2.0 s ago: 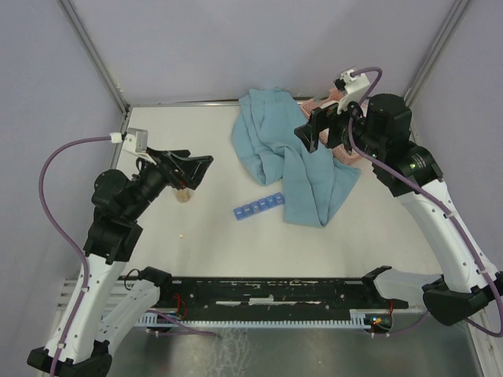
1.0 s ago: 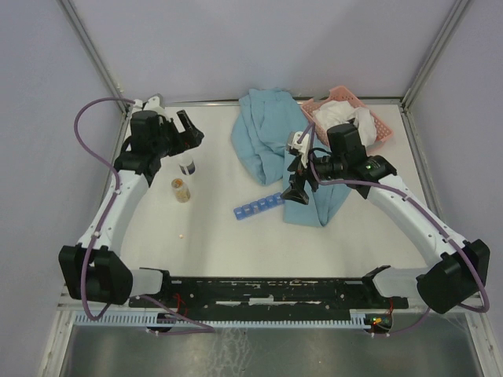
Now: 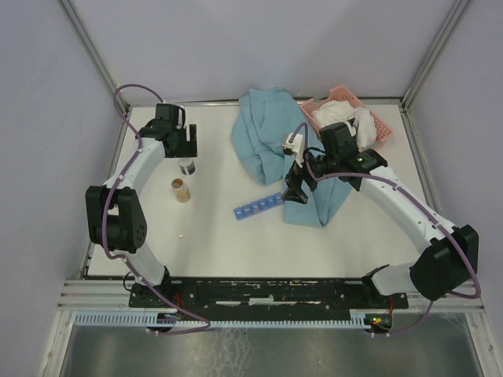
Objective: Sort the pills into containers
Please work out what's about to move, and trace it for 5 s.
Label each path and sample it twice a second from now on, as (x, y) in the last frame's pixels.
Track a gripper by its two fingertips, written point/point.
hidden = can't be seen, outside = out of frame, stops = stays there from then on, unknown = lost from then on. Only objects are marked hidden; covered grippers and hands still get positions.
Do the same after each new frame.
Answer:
robot's left gripper: (171, 155)/(193, 155) (172, 157)/(194, 157) (179, 156)/(199, 156) (211, 182)/(228, 184) (213, 194)/(229, 200) (214, 194)/(229, 202) (225, 203)/(239, 214) (222, 207)/(237, 218) (219, 208)/(233, 215) (221, 213)/(236, 221) (225, 216)/(240, 224)
robot's right gripper: (282, 197)/(289, 173) (282, 200)/(288, 176) (280, 202)/(286, 178) (283, 224)/(273, 198) (272, 211)/(262, 190) (273, 214)/(265, 195) (276, 215)/(267, 199) (276, 216)/(267, 201) (268, 218)/(259, 200) (270, 217)/(262, 200) (271, 216)/(264, 200)

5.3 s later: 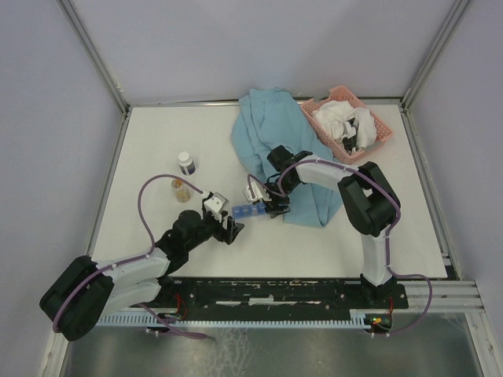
blue pill organizer: (257, 209) (261, 219) (263, 224) stops
robot's left gripper: (228, 212)/(244, 224) (237, 217)/(249, 234) (239, 226)/(251, 244) (241, 226)/(251, 243) (243, 226)/(252, 240) (246, 225)/(253, 237) (245, 226)/(253, 238) (246, 227)/(252, 237) (246, 228)/(252, 237) (246, 229)/(253, 237) (243, 225)/(248, 230)
robot's right gripper: (272, 218)/(265, 204) (279, 222)/(271, 213) (282, 223)/(274, 213) (281, 225)/(270, 212) (278, 224)/(268, 213) stops

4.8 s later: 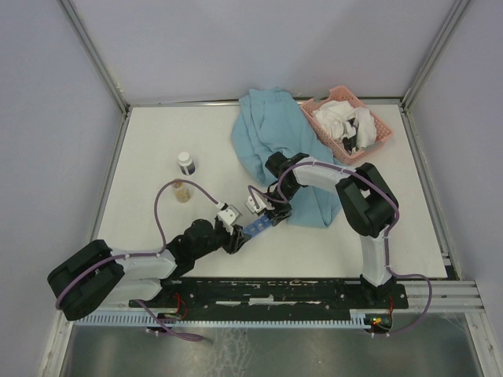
robot's left gripper: (243, 228)/(250, 235) (240, 223)/(247, 230) (236, 230)/(249, 240) (238, 229)/(250, 239) (237, 223)/(250, 233) (238, 229)/(250, 238) (236, 224)/(247, 231) (231, 221)/(241, 226) (227, 221)/(237, 224) (226, 220)/(236, 223) (225, 216)/(238, 219)

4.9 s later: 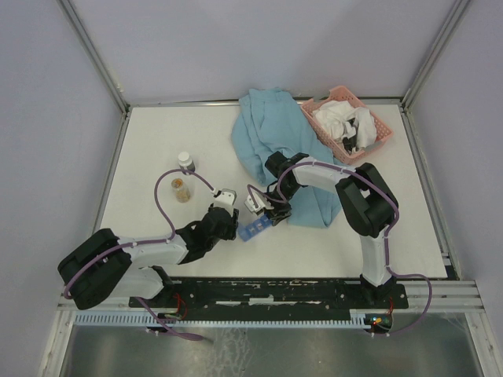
white-capped pill bottle: (186, 163) (186, 163) (186, 163) (186, 163) hidden (186, 163) (186, 163) (186, 163) (186, 163) (188, 163) (208, 165)
robot's left gripper: (227, 220)/(237, 223) (221, 212)/(234, 214) (206, 190)/(224, 190) (191, 157)/(207, 153) (166, 168)/(190, 164) (168, 169)/(191, 169) (172, 159)/(193, 160) (176, 154)/(192, 155) (177, 158)/(191, 159) (181, 158)/(191, 158) (199, 161)/(209, 160)
robot's right gripper: (274, 225)/(267, 216) (272, 221)/(266, 212) (270, 219)/(263, 198) (273, 200)/(269, 175) (267, 203)/(271, 179) stops

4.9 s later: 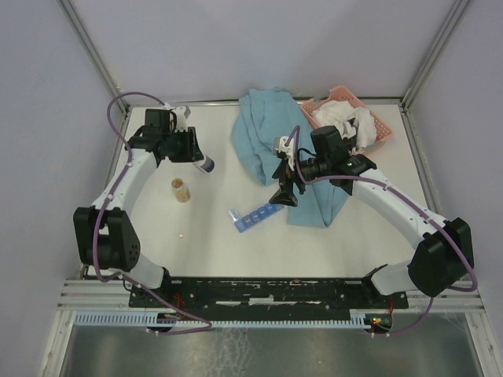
white-capped pill bottle: (203, 162) (253, 193) (269, 203) (277, 202) (278, 202) (277, 206) (276, 210) (277, 211) (277, 212) (277, 209) (279, 196)
robot's left gripper: (194, 158)/(204, 158) (238, 194)/(245, 195) (254, 198)/(260, 200) (262, 200)/(268, 201) (263, 199)/(269, 200) (252, 192)/(263, 200) (250, 194)/(260, 222) (265, 200)/(270, 226) (268, 202)/(272, 220) (268, 205)/(271, 217) (261, 194)/(267, 197)
robot's right gripper: (270, 201)/(273, 177) (277, 202)/(278, 177) (276, 207)/(275, 180) (273, 217)/(269, 190) (271, 215)/(267, 196) (271, 215)/(267, 198) (276, 223)/(270, 206) (278, 225)/(271, 208) (278, 225)/(271, 208) (277, 223)/(271, 207) (271, 209)/(269, 193)

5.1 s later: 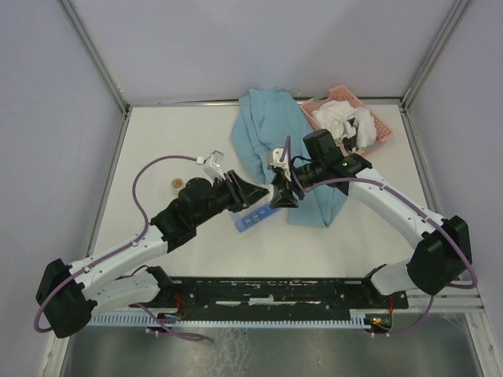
white-capped pill bottle: (279, 193) (279, 189) (274, 195) (277, 204) (277, 205) (277, 205) (277, 202) (281, 194) stops
robot's left gripper: (261, 193)/(267, 191) (256, 195)/(270, 190) (236, 196)/(251, 219) (265, 187)/(272, 216) (268, 192)/(272, 216) (269, 196)/(272, 213) (270, 199)/(273, 211) (267, 192)/(275, 193) (267, 192)/(275, 190) (265, 199)/(279, 198) (257, 217)/(266, 235)
robot's right gripper: (271, 205)/(270, 189) (273, 202)/(273, 187) (273, 207)/(270, 192) (276, 216)/(271, 200) (277, 217)/(271, 201) (277, 217)/(271, 201) (276, 217)/(272, 201) (275, 207)/(273, 192) stops

